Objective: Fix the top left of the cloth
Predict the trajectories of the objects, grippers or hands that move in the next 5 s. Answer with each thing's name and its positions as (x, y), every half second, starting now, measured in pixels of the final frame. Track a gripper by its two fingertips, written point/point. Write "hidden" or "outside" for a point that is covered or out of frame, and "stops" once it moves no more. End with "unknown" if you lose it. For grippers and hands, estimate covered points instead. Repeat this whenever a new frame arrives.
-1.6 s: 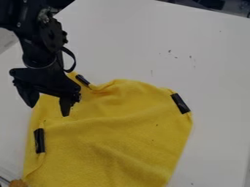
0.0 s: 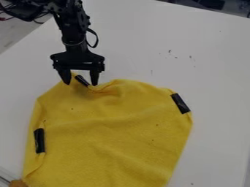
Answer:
yellow cloth with black tape: (105, 142) (105, 142) (105, 142) (105, 142) (105, 142) (105, 142) (105, 140) (105, 135) (106, 130) (107, 126) (109, 123)
black robot gripper: (68, 84)/(95, 85) (71, 80)/(93, 81) (74, 75)/(91, 76) (77, 70)/(89, 71) (76, 75)/(92, 75) (74, 83)/(96, 81) (76, 85)/(97, 82) (83, 78)/(96, 77) (89, 72)/(94, 71) (90, 66)/(101, 64) (90, 60)/(109, 57)

